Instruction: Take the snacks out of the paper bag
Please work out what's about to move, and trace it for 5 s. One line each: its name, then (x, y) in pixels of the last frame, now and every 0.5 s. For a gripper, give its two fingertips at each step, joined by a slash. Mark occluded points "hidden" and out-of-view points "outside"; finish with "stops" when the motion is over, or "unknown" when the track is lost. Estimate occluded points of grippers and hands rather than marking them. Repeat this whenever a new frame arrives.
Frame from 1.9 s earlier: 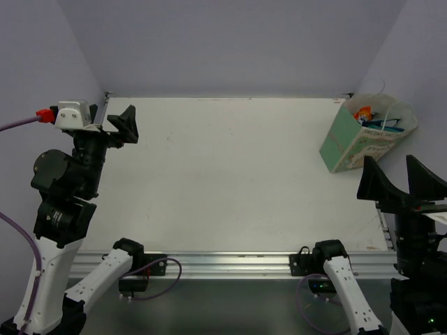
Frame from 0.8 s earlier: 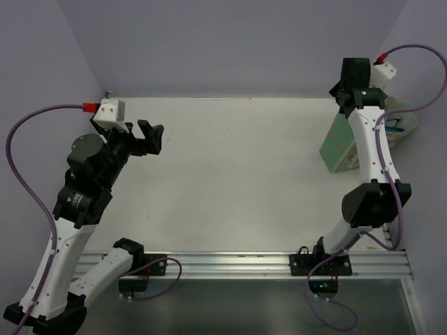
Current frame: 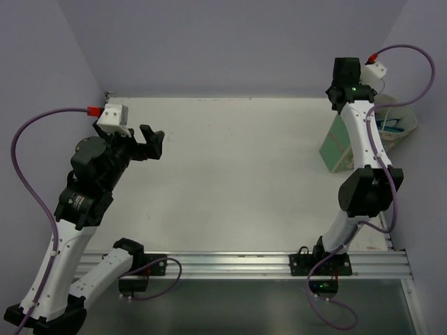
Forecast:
green paper bag: (365, 133) (361, 135) (303, 142) (292, 147) (291, 147) (291, 147) (291, 147) (296, 148) (283, 157) (274, 164) (273, 165)
teal candy packet: (386, 128) (383, 127) hidden (299, 131) (299, 131) (299, 131) (299, 131) (294, 132) (282, 143) (274, 151) (274, 152)
blue Doritos bag: (379, 125) (376, 124) hidden (294, 137) (294, 137) (294, 137) (294, 137) (288, 140) (277, 152) (269, 160) (269, 161)
blue and green Burts crisp bag: hidden hidden hidden hidden (286, 135) (286, 135) (286, 135) (282, 139) (272, 152) (264, 161) (264, 162)
orange Fox's candy packet: hidden hidden hidden (286, 150) (286, 150) (286, 150) (286, 150) (284, 158) (271, 170) (261, 176) (260, 177)
robot's left gripper: (134, 129)/(163, 132) (133, 130)/(162, 133) (134, 123)/(164, 127) (142, 122)/(171, 126) (142, 119)/(170, 123) (142, 119)/(171, 124) (151, 120)/(178, 126) (198, 117)/(219, 121) (252, 144)/(271, 146) (257, 148)/(269, 147) (266, 153)/(272, 153)
robot's right gripper: (340, 95)/(353, 108) (336, 106)/(336, 106) (287, 144)/(287, 144) (279, 141)/(304, 136) (312, 129)/(334, 132) (319, 128)/(328, 130) (321, 124)/(321, 124) (310, 115)/(310, 115) (292, 131)/(292, 131) (279, 140)/(279, 140) (277, 141)/(277, 141)

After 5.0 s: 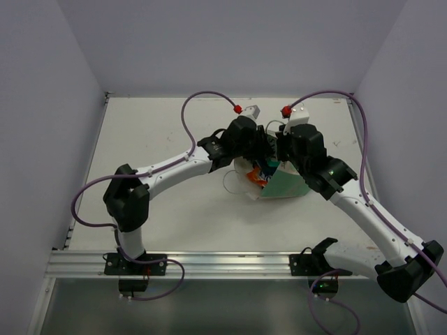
teal candy packet: (274, 152) (273, 152) (274, 150) (274, 151) (274, 151) (264, 152) (207, 158) (164, 166) stops
blue Doritos bag: (269, 161) (269, 161) (268, 159) (269, 160) (269, 160) (270, 159) (275, 154) (278, 152) (277, 153) (273, 156) (273, 156)
blue and green Burts crisp bag: (264, 162) (264, 162) (262, 161) (263, 162) (263, 162) (264, 161) (266, 156) (268, 153) (267, 155) (265, 158) (265, 159)
orange Fox's candy packet: (260, 177) (258, 177) (260, 176) (260, 176) (261, 176) (261, 176) (267, 174) (270, 173) (268, 174) (265, 174) (264, 174)
robot's left gripper: (266, 153)/(273, 152) (272, 154)/(272, 154) (261, 141)/(261, 141) (265, 152)/(272, 152) (269, 152)/(274, 152) (265, 152)/(265, 152) (186, 118)/(186, 118) (156, 141)/(171, 139) (214, 132)/(234, 132) (261, 142)/(274, 142) (266, 142)/(279, 141)
robot's right gripper: (277, 141)/(277, 141) (277, 140)/(277, 140) (280, 139)/(280, 139) (280, 139)/(280, 139) (280, 139)/(280, 139) (281, 140)/(281, 140) (288, 139)/(288, 139) (287, 140)/(287, 140) stops

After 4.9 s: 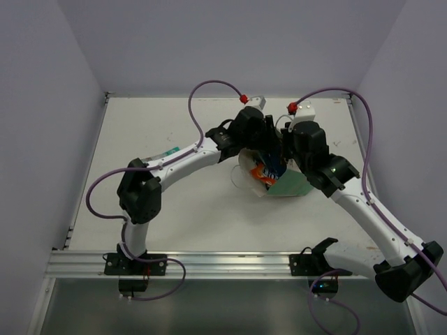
green paper bag: (275, 163) (275, 161) (281, 158) (281, 159) (281, 161) (282, 163) (282, 163) (285, 164) (289, 164) stops
blue Doritos bag: (273, 156) (271, 155) (226, 126) (230, 120) (228, 126) (226, 132) stops
blue and green Burts crisp bag: (265, 158) (264, 160) (282, 155) (282, 157) (281, 159) (281, 161) (281, 161) (271, 149) (203, 119) (147, 130) (140, 135)
orange Fox's candy packet: (265, 174) (261, 174) (274, 169) (273, 170) (273, 171) (272, 172) (271, 172) (275, 172) (279, 172) stops
robot's left gripper: (265, 142)/(278, 141) (269, 143)/(269, 143) (212, 97)/(212, 97) (209, 92)/(210, 92) (212, 105)/(232, 103) (260, 147)/(279, 147) (267, 154)/(281, 152) (270, 151)/(270, 151) (189, 91)/(189, 91) (146, 124)/(154, 121) (199, 119)/(221, 124)
robot's right gripper: (284, 139)/(284, 139) (283, 140)/(283, 140) (291, 140)/(291, 140) (290, 141)/(290, 141) (288, 143)/(288, 143) (288, 144)/(288, 144) (286, 146)/(286, 146) (287, 147)/(287, 147) (294, 148)/(294, 148) (293, 149)/(293, 149) (291, 150)/(291, 150)

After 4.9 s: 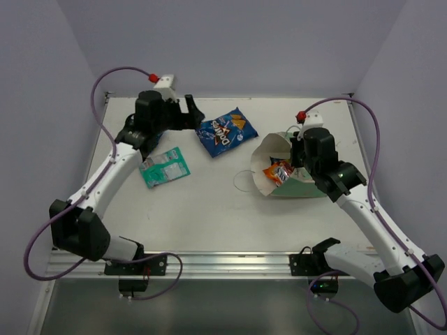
green paper bag: (289, 166) (288, 169) (287, 172) (289, 169) (301, 168) (305, 168) (293, 167) (288, 166) (287, 166) (287, 166) (296, 161)
orange Fox's candy packet: (279, 173) (277, 177) (275, 180) (269, 171) (227, 174) (197, 171) stops
blue and red Burts crisp bag: hidden hidden hidden hidden hidden hidden (292, 176) (287, 175) (283, 174) (283, 172) (235, 146)
blue Kent vinegar chips bag: (284, 169) (283, 173) (282, 175) (285, 173) (294, 171) (296, 172) (288, 178) (283, 179) (281, 178) (281, 177) (286, 168)
robot's left gripper: (181, 116)/(202, 116) (251, 163)/(266, 178) (260, 177)/(268, 184) (262, 174)/(262, 174) (214, 153)/(214, 153) (202, 167)/(224, 176) (256, 156)/(275, 161) (273, 157)/(291, 159) (270, 164)/(289, 165) (283, 164)/(283, 164) (234, 112)/(234, 112)
robot's right gripper: (291, 150)/(291, 150) (287, 153)/(287, 153) (285, 156)/(285, 156) (288, 155)/(288, 155) (305, 153)/(305, 153) (301, 154)/(301, 154) (300, 146)/(300, 146) (295, 146)/(295, 146) (293, 146)/(293, 146) (292, 147)/(292, 147) (304, 145)/(304, 145)

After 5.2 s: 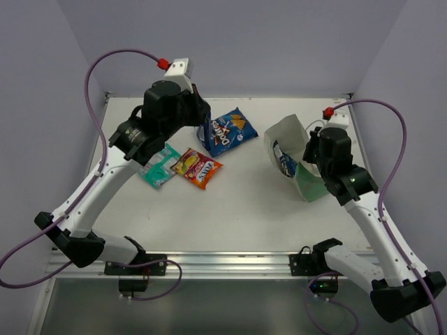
green paper bag: (302, 158) (302, 158) (299, 159) (294, 162) (291, 165) (291, 166) (292, 167) (305, 166) (303, 155) (289, 146) (281, 143)
blue and red Burts crisp bag: (207, 131) (239, 172) (243, 206) (244, 206) stops
blue Kent vinegar chips bag: (288, 163) (289, 162) (286, 164) (284, 168) (285, 173) (286, 173) (286, 169) (237, 108) (192, 159) (207, 207) (203, 211)
robot's left gripper: (210, 107)/(210, 107) (244, 156)/(244, 156) (220, 156)/(241, 157) (268, 129)/(289, 131) (263, 158)/(283, 158) (269, 165)/(280, 164) (274, 160)/(274, 160) (242, 100)/(242, 100) (201, 142)/(201, 142) (171, 192)/(194, 194) (150, 173)/(178, 172)
robot's right gripper: (308, 144)/(308, 144) (310, 144)/(310, 144) (305, 144)/(305, 144) (301, 146)/(301, 146) (299, 146)/(299, 146) (296, 149)/(296, 149) (297, 149)/(297, 149) (309, 150)/(309, 150) (313, 138)/(313, 138) (307, 133)/(307, 133) (300, 127)/(300, 127)

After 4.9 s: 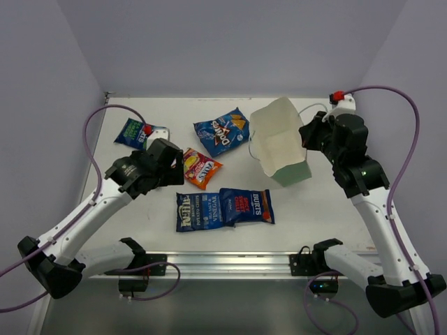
green paper bag: (281, 142) (280, 150) (280, 148) (280, 122) (282, 119) (280, 114) (286, 119) (293, 121) (302, 120) stops
robot's left gripper: (150, 176)/(177, 176) (148, 150)/(177, 149) (148, 148)/(177, 148) (141, 149)/(170, 148) (139, 150)/(169, 149) (140, 150)/(169, 149) (139, 152)/(168, 151) (141, 150)/(171, 149) (142, 148)/(172, 148) (141, 146)/(171, 145) (137, 130)/(168, 129)
robot's right gripper: (301, 128)/(301, 128) (292, 136)/(292, 136) (289, 133)/(289, 133) (296, 102)/(296, 102) (295, 100)/(295, 100) (296, 95)/(296, 95) (303, 110)/(313, 111) (310, 104)/(331, 106) (316, 103)/(339, 105) (318, 103)/(342, 104) (330, 109)/(363, 107)

